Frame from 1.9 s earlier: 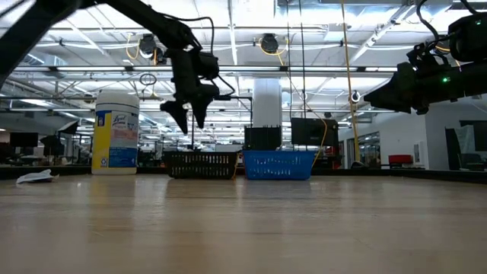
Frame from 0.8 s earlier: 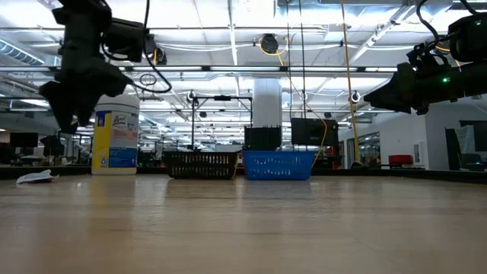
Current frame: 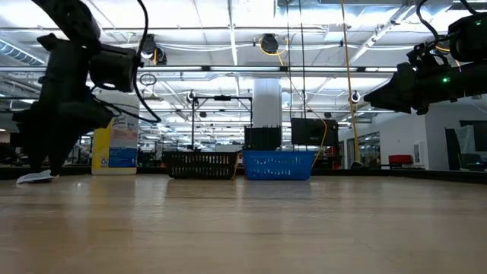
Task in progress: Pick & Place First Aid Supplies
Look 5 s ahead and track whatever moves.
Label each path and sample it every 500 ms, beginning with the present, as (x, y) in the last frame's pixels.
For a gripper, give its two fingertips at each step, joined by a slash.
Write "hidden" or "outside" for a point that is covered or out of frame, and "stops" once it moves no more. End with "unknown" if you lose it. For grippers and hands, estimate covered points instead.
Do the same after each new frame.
white crumpled packet: (37, 177) (34, 177) (54, 155) (63, 124) (108, 121) (163, 124) (202, 135) hidden hidden hidden hidden
robot's left gripper: (29, 169)/(49, 170) (27, 179)/(35, 182) (45, 166)/(46, 166) (58, 124)/(59, 124) (116, 122)/(116, 122) (174, 127)/(175, 127) (202, 135)/(203, 135) (206, 147)/(211, 146) (194, 139)/(210, 137) (168, 130)/(185, 126) (93, 126)/(113, 122)

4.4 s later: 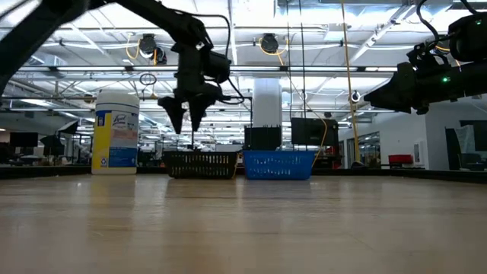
small white packet: hidden hidden hidden hidden hidden hidden hidden (17, 108) (50, 110) (105, 118) (153, 129)
robot's left gripper: (178, 133)/(195, 130) (117, 125)/(137, 121) (38, 127)/(59, 124) outside outside outside outside outside (23, 111)/(23, 111) (119, 118)/(119, 118) (185, 123)/(185, 123)

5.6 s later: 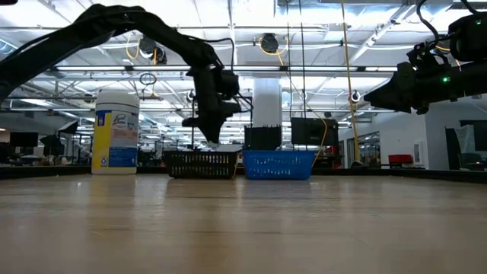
robot's left gripper: (215, 146)/(215, 146) (214, 142)/(225, 139) (206, 111)/(222, 105) (175, 82)/(188, 71) (138, 99)/(147, 84) (130, 102)/(137, 87) (125, 96)/(131, 80) stops

